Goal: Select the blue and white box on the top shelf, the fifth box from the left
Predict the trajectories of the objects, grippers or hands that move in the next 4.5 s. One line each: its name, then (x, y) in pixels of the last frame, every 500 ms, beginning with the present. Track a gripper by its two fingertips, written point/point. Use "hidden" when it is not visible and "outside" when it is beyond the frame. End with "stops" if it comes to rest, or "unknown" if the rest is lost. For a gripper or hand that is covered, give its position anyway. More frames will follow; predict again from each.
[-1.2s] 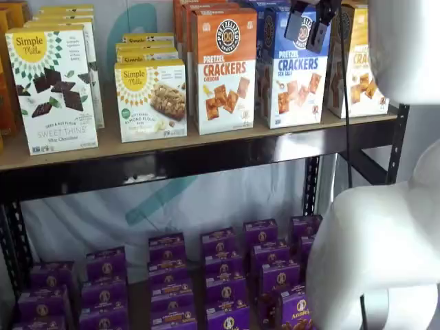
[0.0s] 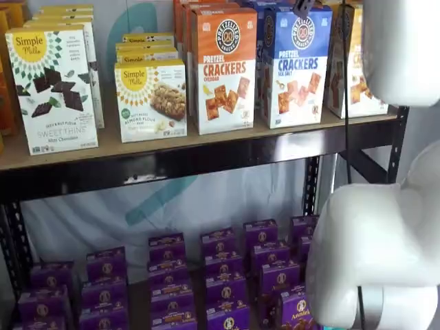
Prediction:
blue and white pretzel crackers box: (295, 67) (295, 67) (295, 67) (296, 67) (297, 67) (298, 67) (298, 67) (299, 68) (307, 69) (314, 70)
black robot gripper: (300, 16)/(285, 3) (294, 17)/(284, 6) (295, 28)/(287, 16) (301, 37)/(291, 25) (301, 42)/(292, 31) (300, 44)/(292, 35) (299, 45)/(292, 36) (301, 44)/(294, 36) (309, 43)/(301, 35) (318, 41)/(309, 33)

